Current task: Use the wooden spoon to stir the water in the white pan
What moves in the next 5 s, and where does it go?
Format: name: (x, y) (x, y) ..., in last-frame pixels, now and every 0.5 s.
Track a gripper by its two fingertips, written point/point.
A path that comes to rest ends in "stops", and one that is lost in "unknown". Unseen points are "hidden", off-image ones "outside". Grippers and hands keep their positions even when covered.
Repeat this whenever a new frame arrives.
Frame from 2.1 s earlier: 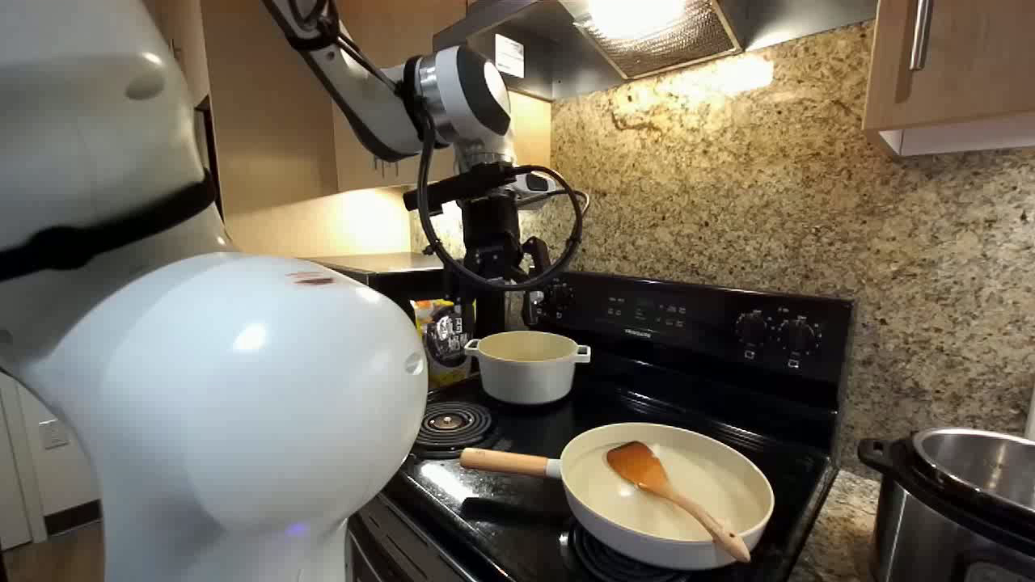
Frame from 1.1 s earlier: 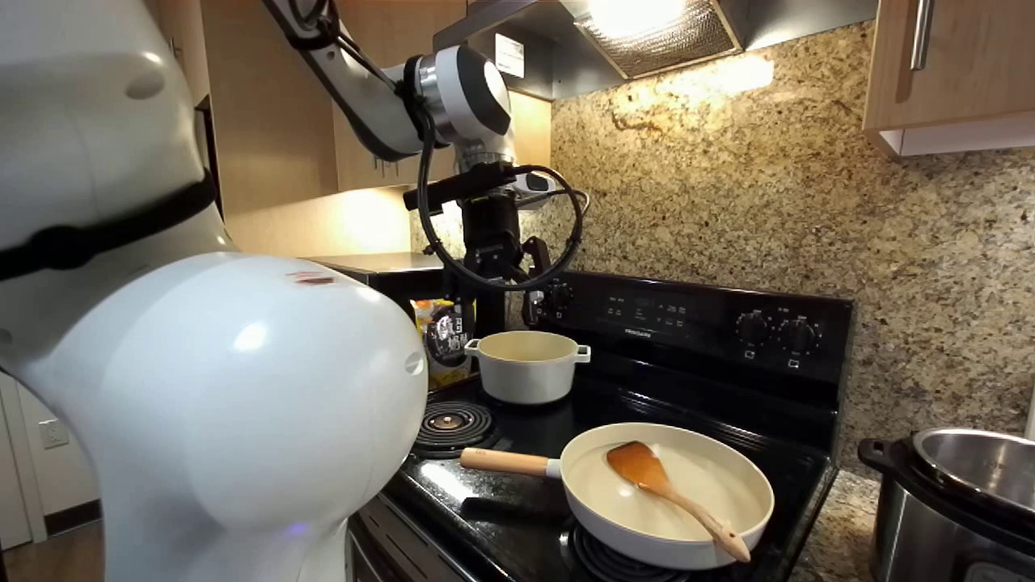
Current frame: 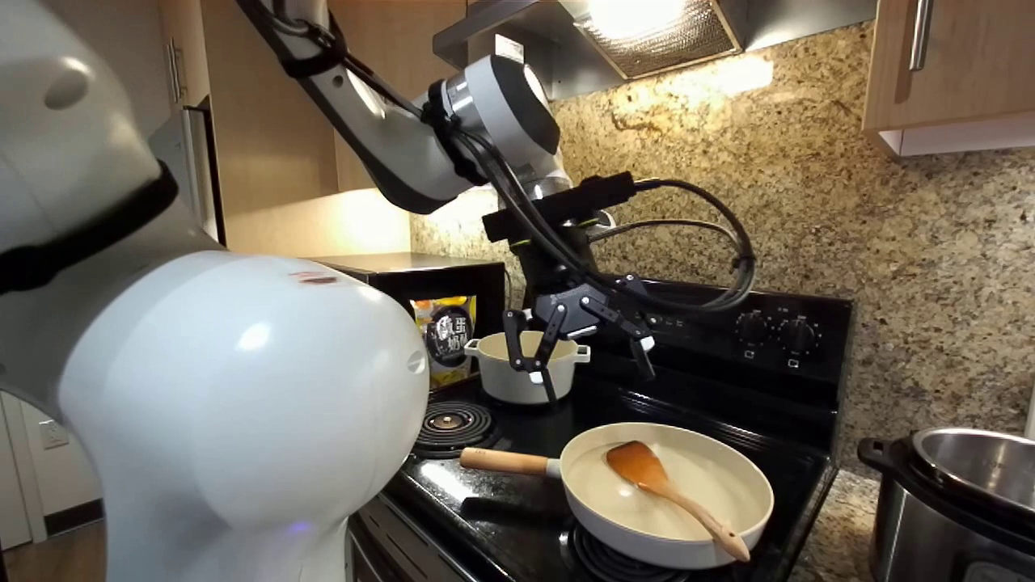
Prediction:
gripper: (646, 378)/(560, 405) (702, 372)/(618, 403) (720, 384)/(634, 414) (821, 402)/(751, 447) (787, 441)/(733, 480) (745, 493)/(687, 518) (756, 513)/(699, 532) (748, 527)/(708, 541) (738, 529)/(723, 535) (733, 528)/(720, 534) (755, 519)/(740, 524)

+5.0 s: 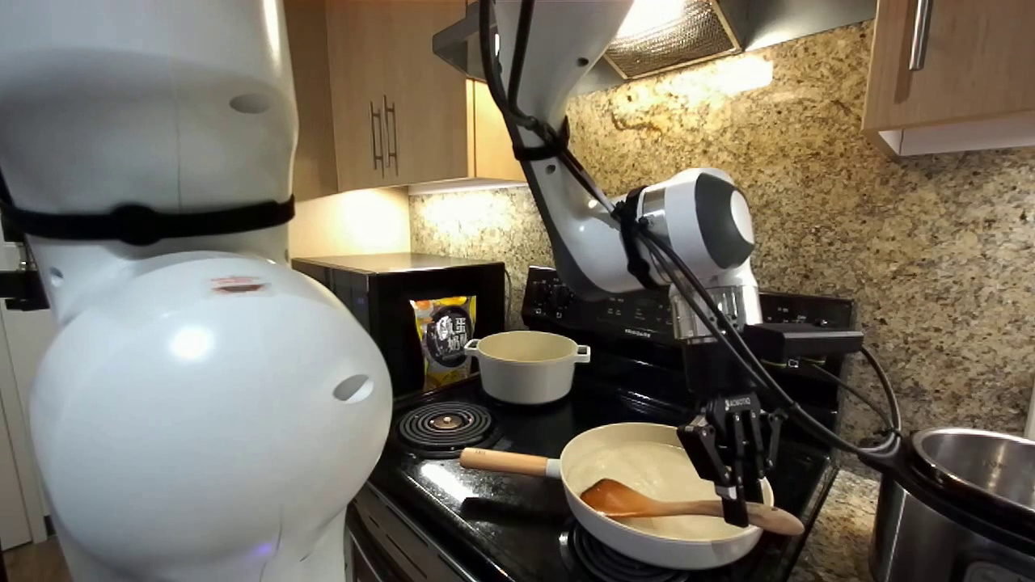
wooden spoon: (684, 506) (724, 510) (758, 501) (779, 475) (750, 470) (714, 462) (678, 454) (655, 478) (673, 506) (727, 509) (758, 479)
gripper: (755, 519)/(740, 524) (790, 513)/(769, 516) (833, 506)/(806, 506) (833, 470)/(804, 469) (799, 458)/(774, 457) (773, 465)/(751, 465) (725, 446)/(706, 447) (706, 485)/(687, 486) (730, 512)/(705, 510) (784, 508)/(753, 505) (823, 465)/(792, 463)

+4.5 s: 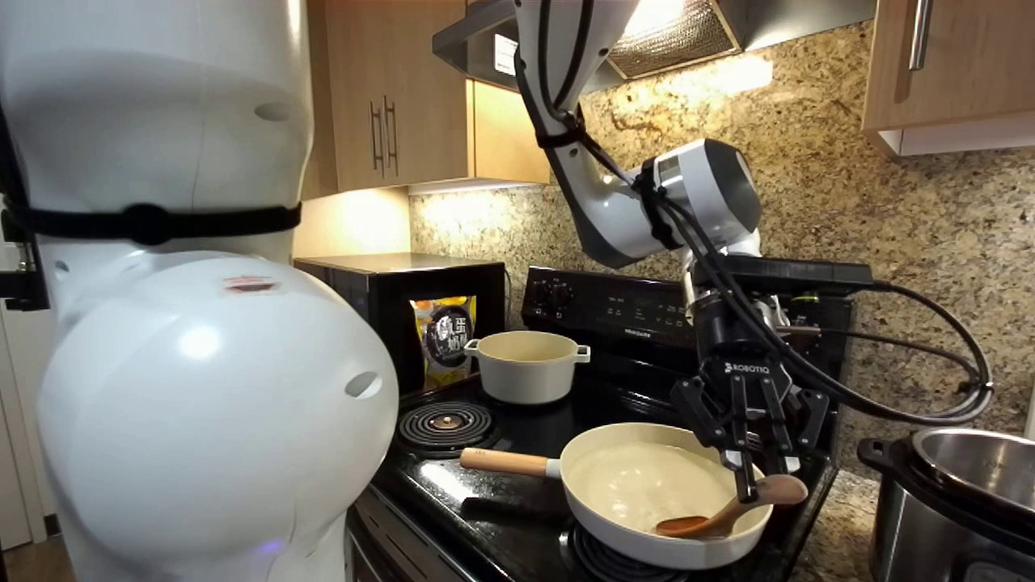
wooden spoon: (731, 509) (760, 476) (753, 463) (719, 456) (679, 451) (668, 463) (686, 486) (711, 501) (739, 503) (752, 491) (735, 473)
gripper: (787, 505)/(756, 502) (824, 461)/(793, 460) (800, 435)/(774, 435) (767, 440)/(746, 441) (720, 432)/(703, 433) (719, 462)/(701, 462) (746, 488)/(725, 487) (781, 497)/(756, 495) (802, 494)/(773, 492) (804, 472)/(775, 471) (776, 457)/(751, 457)

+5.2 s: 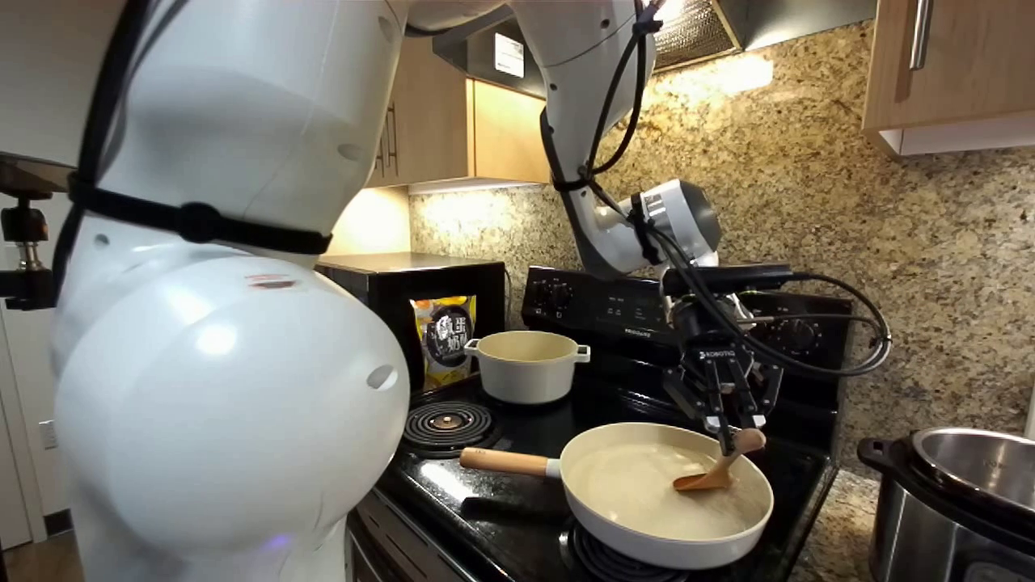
wooden spoon: (721, 467) (682, 455) (659, 463) (683, 481) (706, 485) (704, 479) (693, 474) (678, 476) (676, 479) (708, 485) (704, 476)
gripper: (760, 452)/(736, 453) (726, 441)/(705, 442) (708, 453)/(689, 454) (737, 474)/(714, 474) (767, 480)/(742, 480) (758, 471)/(734, 471) (726, 469)/(705, 469) (712, 469)/(692, 471) (726, 476)/(704, 478) (760, 484)/(736, 485) (768, 478)/(744, 478)

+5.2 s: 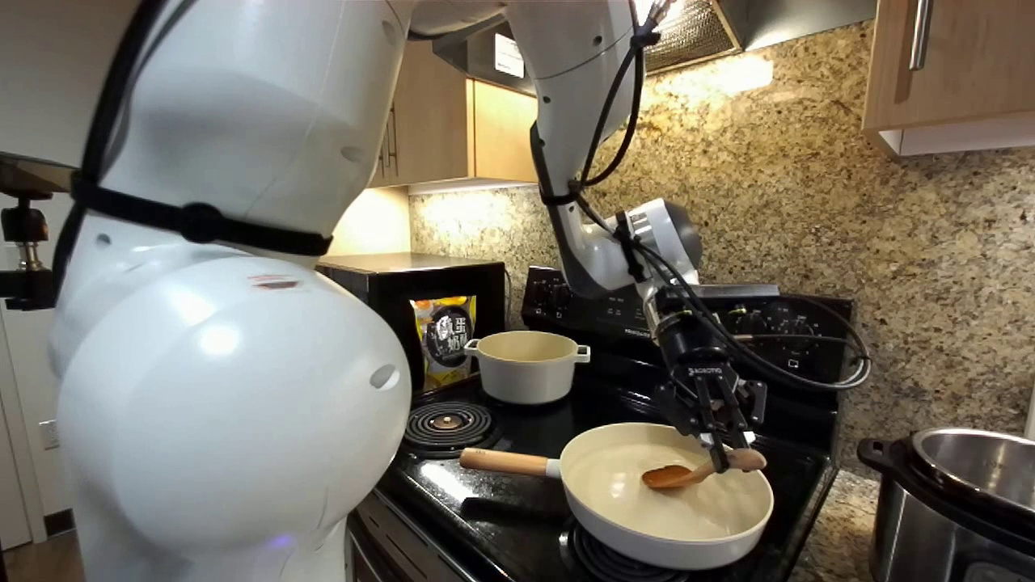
wooden spoon: (702, 472) (664, 466) (689, 492) (715, 495) (740, 490) (719, 476) (686, 470) (677, 475) (691, 480) (709, 482) (713, 472)
gripper: (752, 469)/(731, 470) (715, 458)/(696, 461) (747, 497)/(726, 500) (803, 511)/(777, 513) (810, 486)/(784, 487) (774, 462)/(752, 465) (731, 455)/(712, 458) (730, 469)/(710, 472) (752, 472)/(730, 475) (766, 468)/(743, 471) (768, 456)/(746, 459)

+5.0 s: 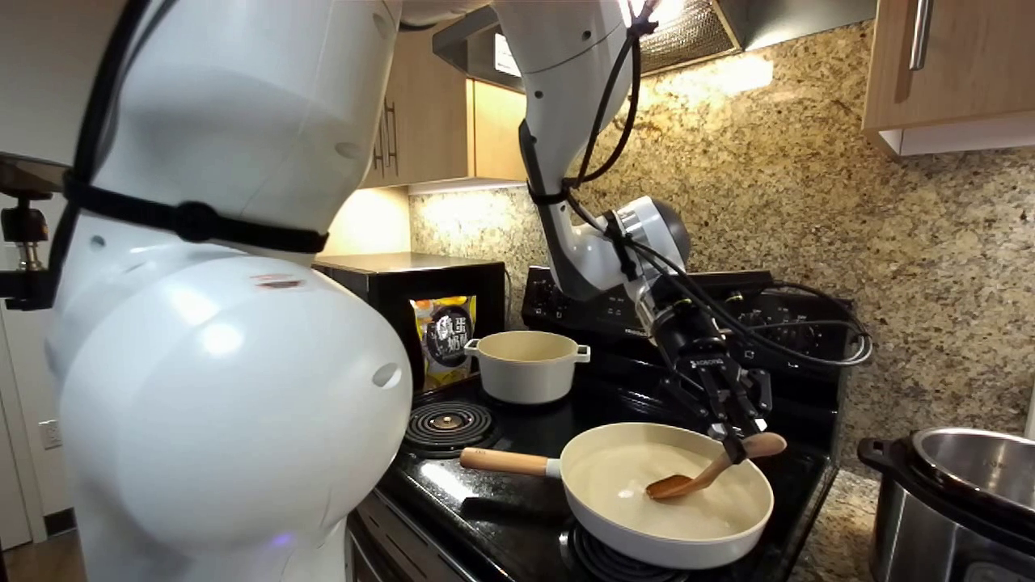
wooden spoon: (713, 472) (684, 463) (684, 474) (696, 486) (728, 500) (732, 495) (721, 486) (691, 476) (670, 470) (670, 475) (681, 485)
gripper: (768, 456)/(746, 459) (738, 456)/(719, 459) (730, 467)/(712, 470) (757, 475)/(735, 478) (792, 486)/(766, 488) (790, 485)/(763, 485) (771, 476)/(745, 478) (738, 472)/(715, 474) (718, 471)/(698, 473) (726, 474)/(707, 477) (742, 480)/(720, 483)

